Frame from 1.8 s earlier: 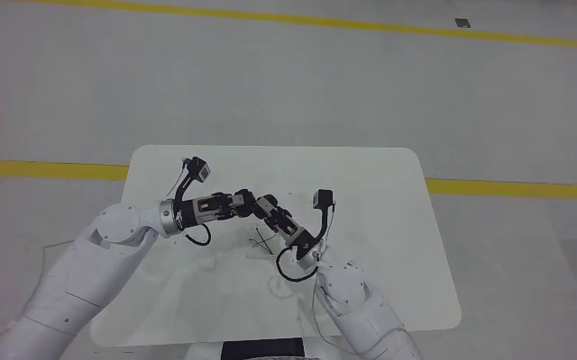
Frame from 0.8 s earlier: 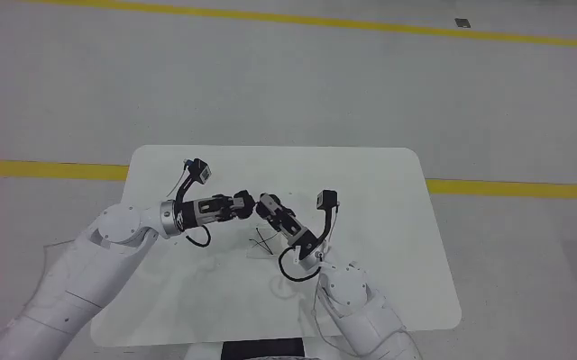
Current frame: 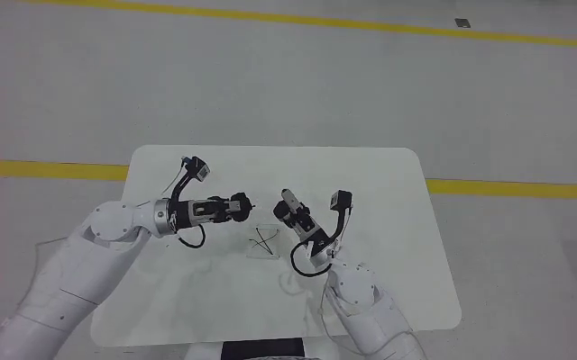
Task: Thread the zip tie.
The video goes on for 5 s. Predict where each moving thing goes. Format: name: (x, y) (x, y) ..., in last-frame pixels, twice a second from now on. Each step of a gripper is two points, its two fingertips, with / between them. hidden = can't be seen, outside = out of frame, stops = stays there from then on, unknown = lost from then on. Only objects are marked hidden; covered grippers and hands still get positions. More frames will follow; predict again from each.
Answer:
black zip tie: (250, 207) (220, 212) (230, 233) (227, 228) (224, 222) stops
robot's left gripper: (250, 205)/(250, 204) (221, 210)/(221, 210) (231, 232)/(231, 232) (228, 225)/(228, 225) (224, 221)/(224, 221) stops
robot's right gripper: (285, 191)/(279, 204) (285, 191)/(279, 204) (285, 191)/(279, 204) (285, 191)/(279, 204) (285, 191)/(279, 204) (262, 200)/(293, 200) (242, 225)/(286, 210) (238, 238)/(282, 214) (237, 244)/(280, 219) (237, 250)/(279, 220) (241, 251)/(282, 222)

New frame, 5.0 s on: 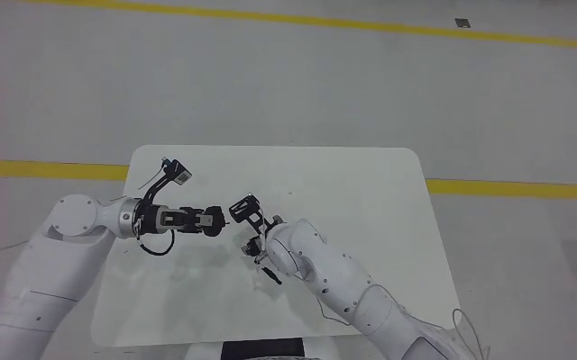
robot's right gripper: (241, 251)/(282, 222) (240, 251)/(281, 222) (255, 243)/(269, 234) (259, 239)/(262, 236) (256, 242)/(263, 236) (254, 246)/(266, 236) (260, 238)/(260, 238) (259, 234)/(259, 234) (259, 232)/(259, 232) (260, 224)/(260, 224) (265, 221)/(265, 221)

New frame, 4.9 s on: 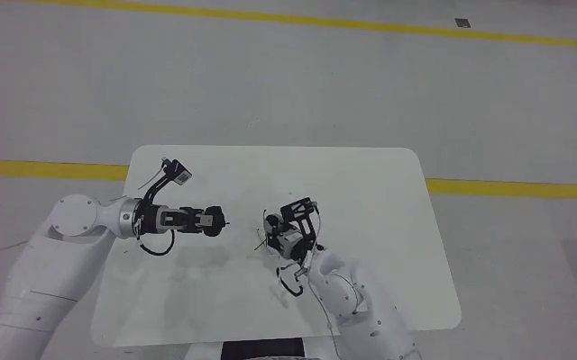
black zip tie: (224, 222) (224, 222) (224, 222) (224, 222) (224, 222) (226, 221) (230, 218) (235, 215) (239, 214) (243, 217) (243, 218)
black zip tie: (265, 227) (267, 228) (269, 230) (272, 220) (272, 211) stops
robot's left gripper: (224, 221)/(224, 221) (224, 221)/(224, 221) (224, 221)/(224, 221) (224, 221)/(224, 221) (224, 221)/(224, 221) (227, 213)/(227, 213) (241, 207)/(240, 207) (241, 209)/(241, 209) (239, 211)/(239, 211) (243, 216)/(243, 216) (243, 216)/(243, 215)
robot's right gripper: (264, 221)/(264, 220) (270, 222)/(270, 222) (270, 224)/(270, 224) (272, 214)/(272, 214) (275, 206)/(275, 206) stops

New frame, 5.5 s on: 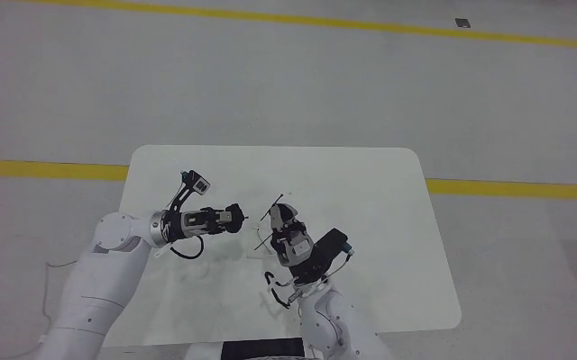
black zip tie: (271, 207) (265, 208) (262, 209) (261, 213) (257, 213) (252, 212) stops
robot's right gripper: (274, 203)/(274, 203) (265, 207)/(266, 207) (263, 208)/(263, 207) (263, 212)/(263, 211) (261, 213)/(261, 213) (251, 211)/(252, 211) stops

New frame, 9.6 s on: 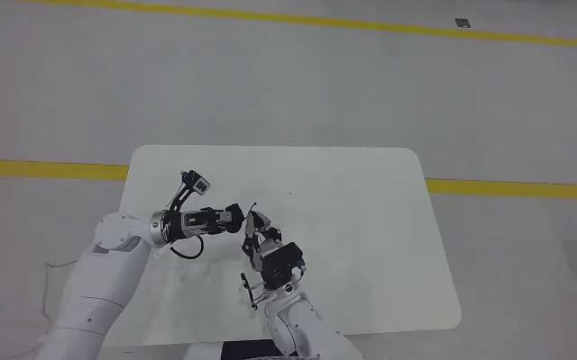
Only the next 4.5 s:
robot's right gripper: (250, 210)/(251, 210) (253, 208)/(254, 208) (248, 211)/(248, 210) (257, 206)/(257, 206) (258, 205)/(258, 205) (258, 204)/(258, 204) (255, 205)/(256, 204) (245, 212)/(269, 204) (249, 232)/(303, 207) (251, 229)/(308, 204)

